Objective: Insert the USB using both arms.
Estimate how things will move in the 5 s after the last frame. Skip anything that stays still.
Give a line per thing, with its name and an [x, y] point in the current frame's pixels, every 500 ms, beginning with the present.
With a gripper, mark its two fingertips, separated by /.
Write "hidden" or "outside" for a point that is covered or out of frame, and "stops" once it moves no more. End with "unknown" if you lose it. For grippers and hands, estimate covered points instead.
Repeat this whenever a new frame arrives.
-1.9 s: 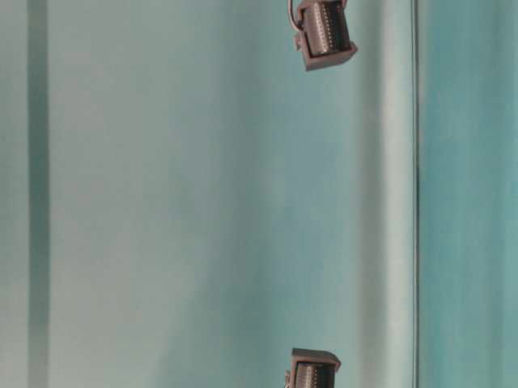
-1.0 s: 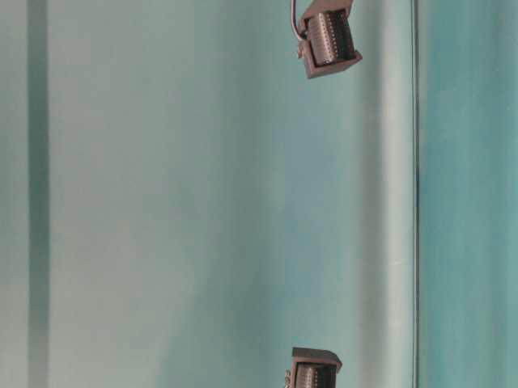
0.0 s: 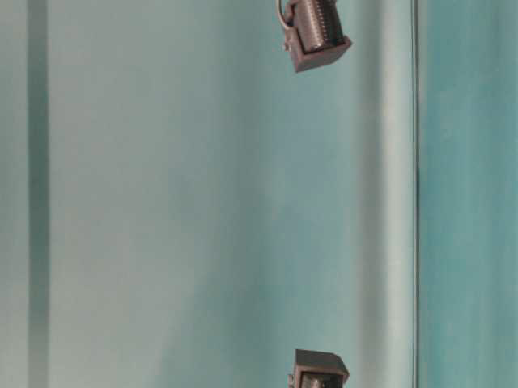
black USB plug with thin cable: hidden hidden hidden [452, 32] [382, 46] [323, 54] [302, 58] [294, 96] [269, 130] [261, 141] [268, 146]
black USB socket with thick cable: hidden hidden hidden hidden hidden hidden [323, 326] [312, 297] [296, 278] [293, 261] [292, 259]
left gripper: outside outside outside [458, 25]/[466, 15] [386, 42]/[396, 32] [324, 53]/[337, 43] [294, 60]/[314, 53] [285, 99]/[306, 94] [259, 136]/[282, 129] [251, 149]/[274, 142] [257, 154]/[281, 147]
right gripper: outside outside outside outside outside outside [307, 308]/[336, 309] [292, 268]/[322, 267] [274, 241]/[307, 240] [267, 216]/[301, 213] [264, 211]/[299, 209]

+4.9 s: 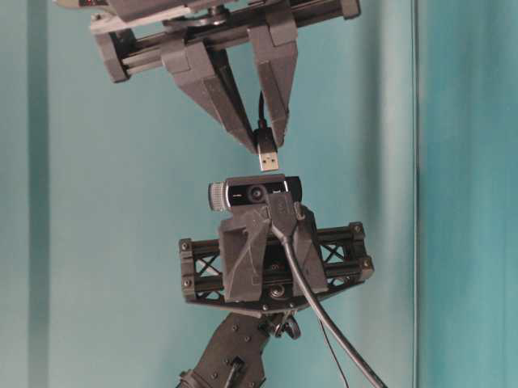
black USB plug with thin cable: [266, 145] [272, 150] [270, 156] [270, 157] [270, 159] [271, 161] [272, 163] [275, 165] [278, 154] [320, 152] [424, 145]
black USB socket with thick cable: [292, 259] [292, 258] [288, 253] [288, 254] [289, 252] [290, 251] [291, 250] [292, 251] [299, 245] [345, 241] [448, 213]
left gripper: [256, 153]/[280, 146] [261, 158]/[286, 151] [260, 164]/[284, 158] [259, 164]/[283, 158] [260, 170]/[285, 163] [261, 175]/[287, 168] [262, 181]/[289, 174] [264, 188]/[291, 180] [261, 182]/[310, 170] [227, 139]/[281, 134] [180, 50]/[217, 61]
right gripper: [265, 212]/[299, 209] [264, 210]/[298, 208] [261, 205]/[295, 202] [260, 205]/[295, 202] [260, 203]/[295, 199] [261, 200]/[296, 196] [261, 198]/[296, 194] [262, 198]/[296, 194] [267, 188]/[301, 184] [316, 185]/[344, 185] [433, 180]/[448, 182]

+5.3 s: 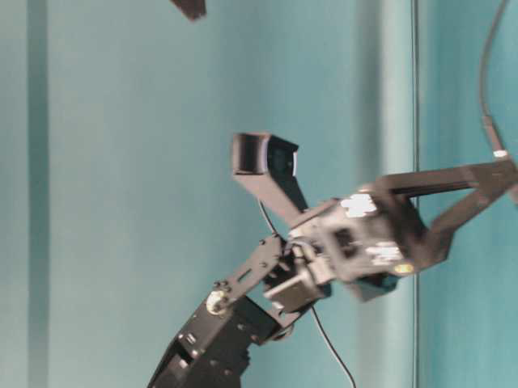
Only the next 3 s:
right gripper: [510, 169]/[516, 167] [516, 179]/[516, 183] [516, 177]/[516, 180] [425, 222]/[421, 220] [284, 310]/[287, 310] outside outside

